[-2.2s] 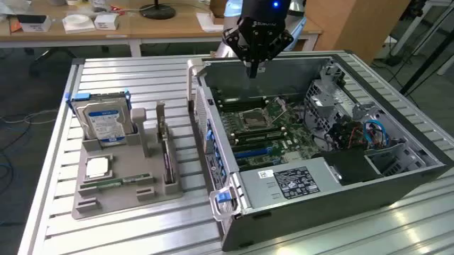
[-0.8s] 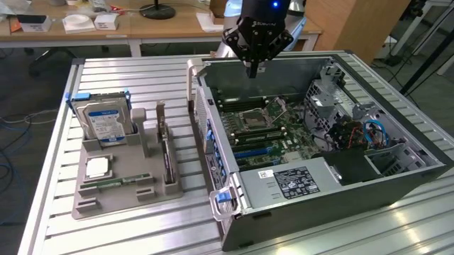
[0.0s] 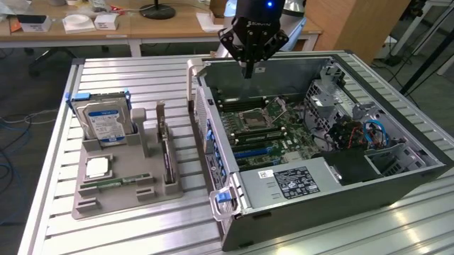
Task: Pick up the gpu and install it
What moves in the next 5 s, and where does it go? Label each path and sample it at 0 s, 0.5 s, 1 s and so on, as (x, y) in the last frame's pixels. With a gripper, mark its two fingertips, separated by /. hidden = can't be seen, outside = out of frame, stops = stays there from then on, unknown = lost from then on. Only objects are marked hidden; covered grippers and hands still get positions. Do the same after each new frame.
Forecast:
gripper: (245, 76)/(245, 76) (241, 77)/(241, 77) (237, 77)/(237, 77) (232, 77)/(232, 77) (229, 78)/(228, 78) (225, 78)/(225, 78) (220, 78)/(220, 78) (215, 79)/(214, 79) (209, 79)/(209, 79) (203, 80)/(203, 80) (198, 80)/(197, 80)

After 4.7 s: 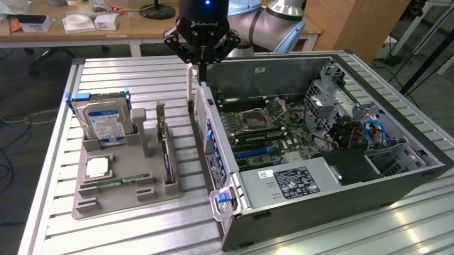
gripper: (201, 80)/(200, 80) (196, 80)/(196, 80) (192, 81)/(191, 81) (187, 81)/(187, 81) (183, 81)/(182, 81) (178, 82)/(178, 82) (173, 82)/(173, 82) (166, 83)/(166, 83) (158, 83)/(157, 83) (151, 84)/(151, 84) (150, 84)/(150, 84)

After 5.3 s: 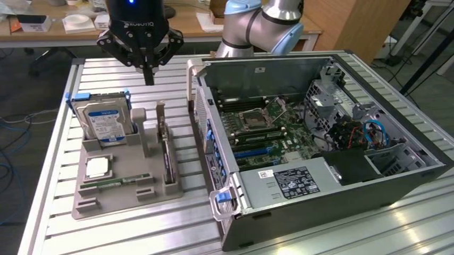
gripper: (150, 84)/(150, 84) (150, 84)/(150, 84) (150, 84)/(150, 84) (150, 84)/(150, 84) (150, 84)/(150, 84) (152, 84)/(148, 84) (158, 83)/(142, 84) (160, 83)/(139, 84) stops

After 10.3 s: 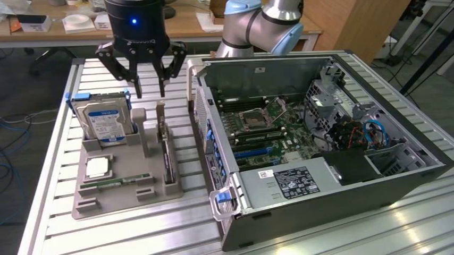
gripper: (162, 95)/(141, 96) (162, 97)/(141, 98) (162, 98)/(141, 99) (162, 99)/(141, 100) (162, 99)/(141, 101) (162, 100)/(142, 102) (162, 101)/(142, 103) stops

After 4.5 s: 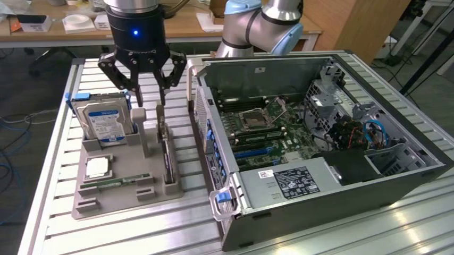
gripper: (162, 104)/(142, 105) (162, 105)/(142, 106) (162, 106)/(142, 107) (162, 107)/(142, 108) (163, 107)/(142, 109) (163, 108)/(142, 110) (163, 109)/(142, 110) (163, 111)/(143, 112) (163, 113)/(143, 114) stops

